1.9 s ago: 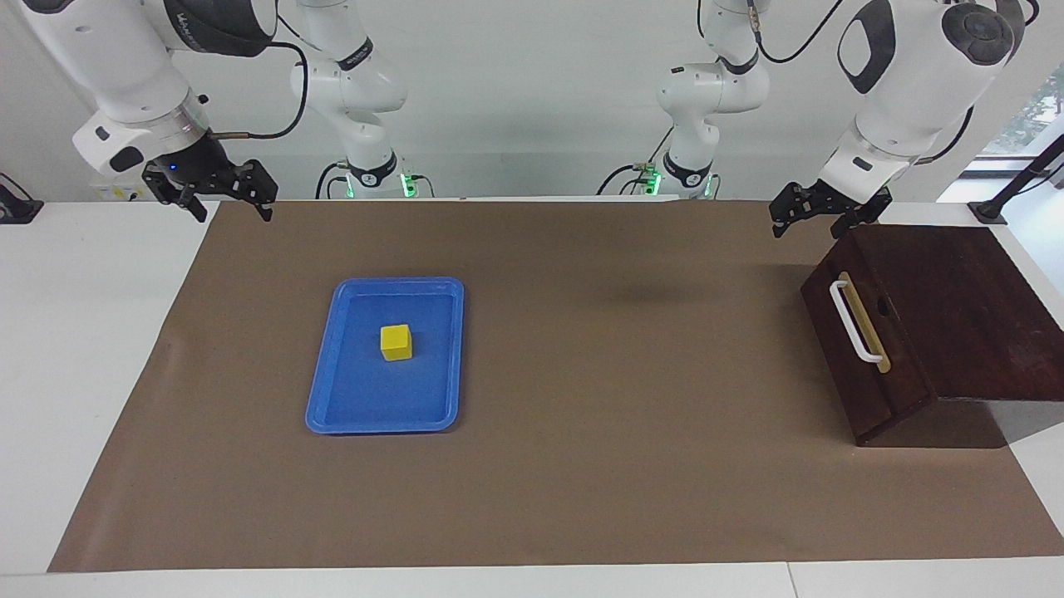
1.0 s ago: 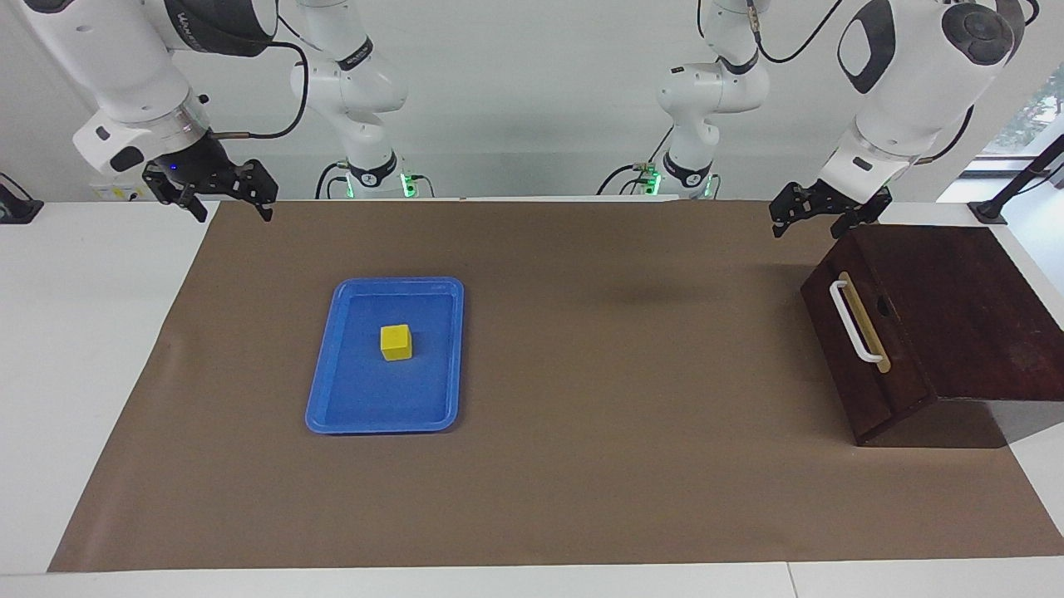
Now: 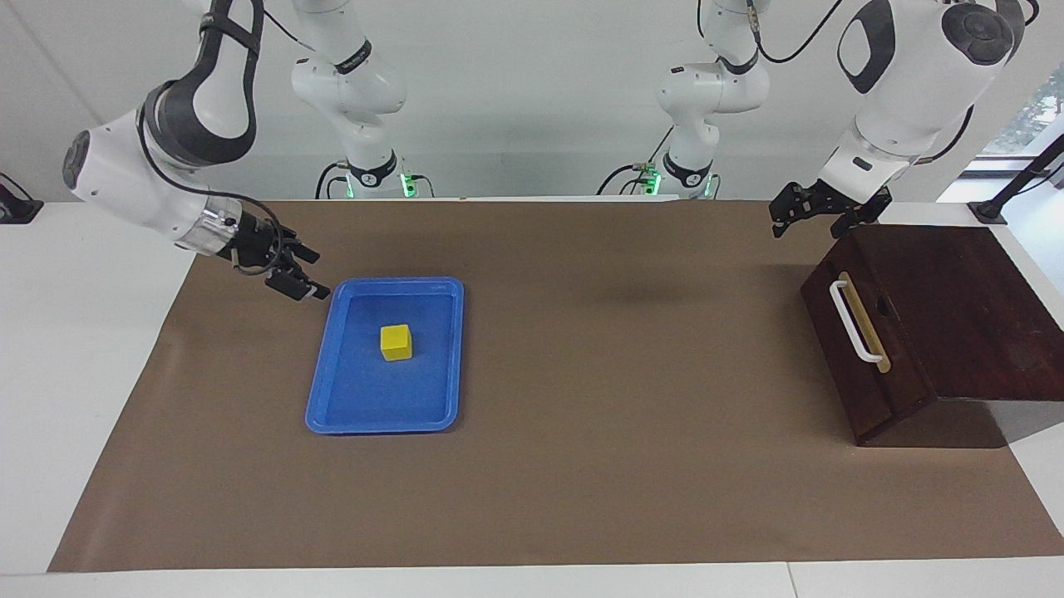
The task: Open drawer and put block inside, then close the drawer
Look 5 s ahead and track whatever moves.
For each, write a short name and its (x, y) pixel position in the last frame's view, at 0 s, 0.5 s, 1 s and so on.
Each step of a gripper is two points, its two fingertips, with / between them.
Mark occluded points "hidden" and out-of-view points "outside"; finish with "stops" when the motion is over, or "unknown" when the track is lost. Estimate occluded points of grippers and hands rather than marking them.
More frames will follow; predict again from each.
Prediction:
yellow block: (396, 342) (396, 342) (396, 342) (396, 342) (396, 342) (395, 344) (384, 320) (373, 279) (369, 252) stops
wooden drawer with white handle: (908, 326) (908, 326) (908, 326) (908, 326) (908, 326) (908, 326) (908, 326) (908, 326) (899, 326) (873, 328) (853, 329)
robot's left gripper: (779, 233)/(833, 233) (779, 233)/(833, 233) (779, 233)/(833, 233) (779, 233)/(833, 233) (783, 245)/(838, 246) (800, 299)/(857, 295) (808, 324)/(864, 321) (804, 330)/(858, 327) (793, 330)/(847, 328) (755, 332)/(808, 333) (738, 331)/(791, 334)
robot's right gripper: (319, 263)/(329, 296) (357, 296)/(356, 334) (376, 314)/(375, 354) (387, 321)/(388, 360) (389, 321)/(390, 359) (392, 332)/(393, 354) (385, 323)/(385, 347) (363, 256)/(365, 281) (363, 236)/(365, 262) stops

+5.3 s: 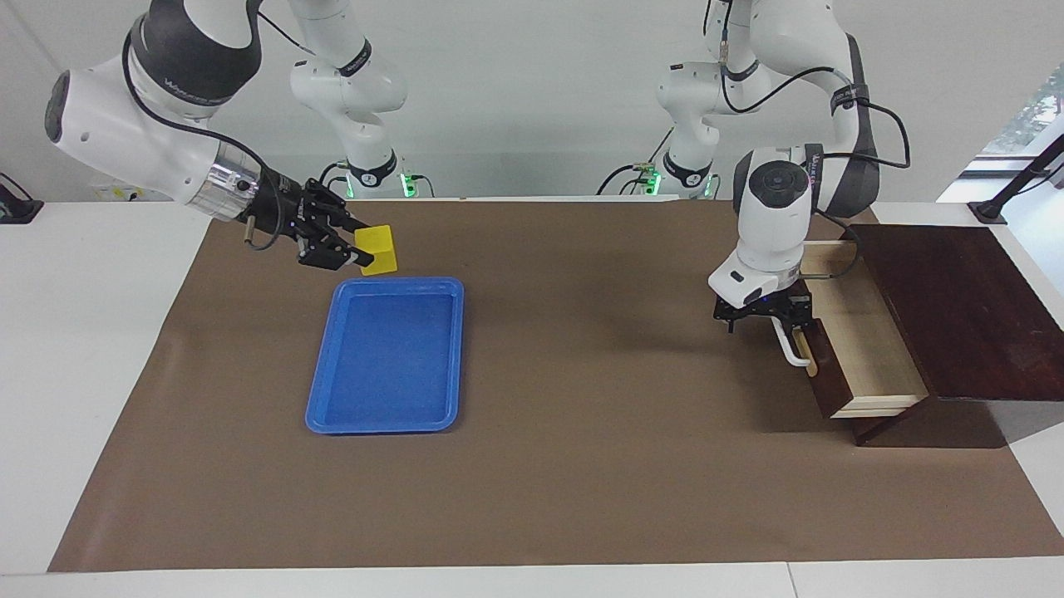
yellow block: (376, 249) (377, 249) (435, 257) (512, 276) (575, 293) (582, 295) stops
robot's left gripper: (733, 330)/(786, 334) (730, 313)/(785, 316) (688, 288)/(739, 275) (663, 300)/(675, 260) (651, 308)/(645, 265) (623, 316)/(617, 273) (611, 313)/(605, 271) (605, 311)/(600, 270) (604, 311)/(598, 271) (597, 309)/(594, 284) (598, 309)/(594, 285)
robot's right gripper: (369, 235)/(372, 260) (371, 235)/(373, 260) (420, 241)/(423, 267) (530, 266)/(533, 292) (571, 281)/(574, 305) stops

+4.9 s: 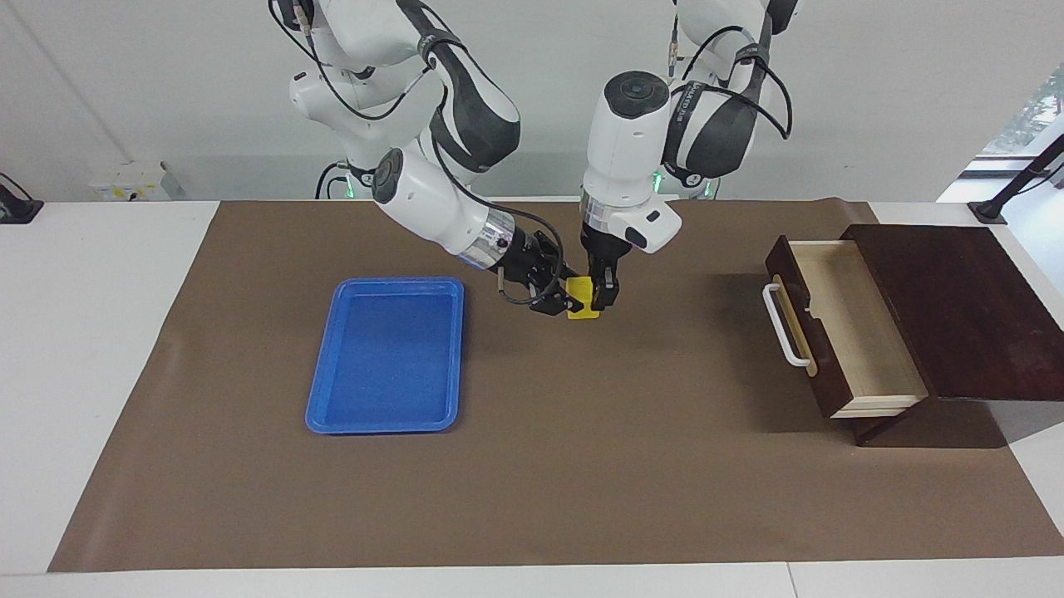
yellow block: (583, 297) (587, 299) (609, 304) (729, 313) (834, 313) (860, 321) (847, 328) stops
robot's left gripper: (598, 309)/(594, 285) (599, 310)/(597, 286) (625, 319)/(625, 294) (744, 326)/(740, 300) (863, 325)/(852, 299) (891, 331)/(879, 305) (864, 345)/(855, 320) (855, 340)/(843, 307) (828, 323)/(816, 279) (773, 322)/(768, 278) (804, 336)/(795, 293)
robot's right gripper: (577, 283)/(580, 307) (578, 271)/(582, 309) (534, 279)/(531, 326) (393, 272)/(395, 313) (278, 246)/(320, 262) (225, 203)/(287, 202) (213, 220)/(276, 218) stops

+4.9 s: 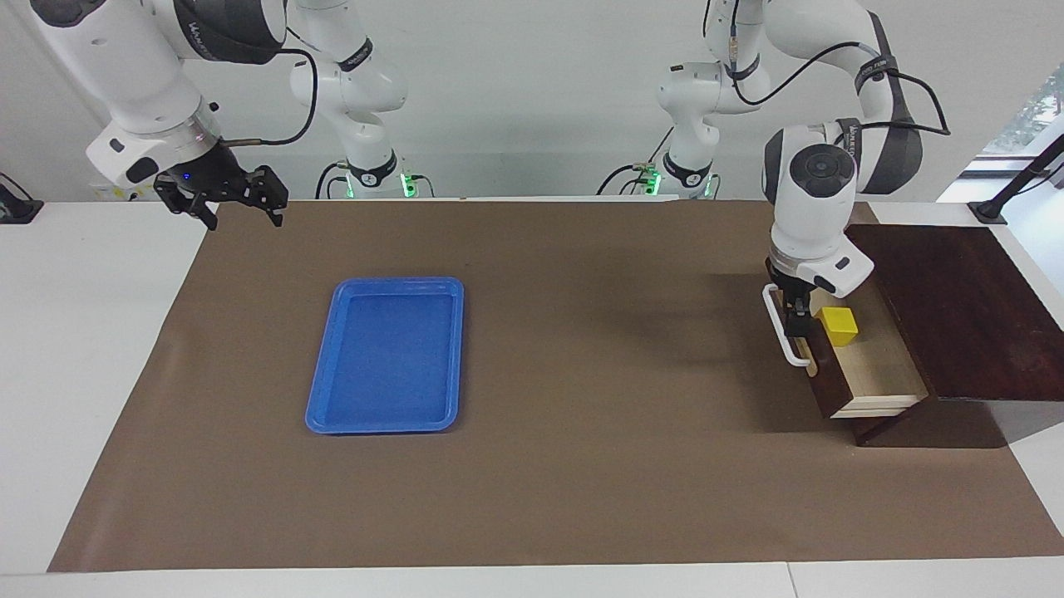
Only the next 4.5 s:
yellow block: (840, 326) (862, 326) (889, 327) hidden hidden hidden hidden hidden hidden hidden
wooden drawer with white handle: (844, 329) (865, 327) (895, 326) (903, 326) stops
robot's left gripper: (791, 333)/(785, 290) (824, 337)/(813, 295) (861, 337)/(847, 295) (870, 336)/(857, 294) (876, 335)/(864, 293) (840, 323)/(834, 283) (770, 285)/(801, 257) (785, 252)/(838, 241) (801, 243)/(853, 237) (784, 239)/(837, 234)

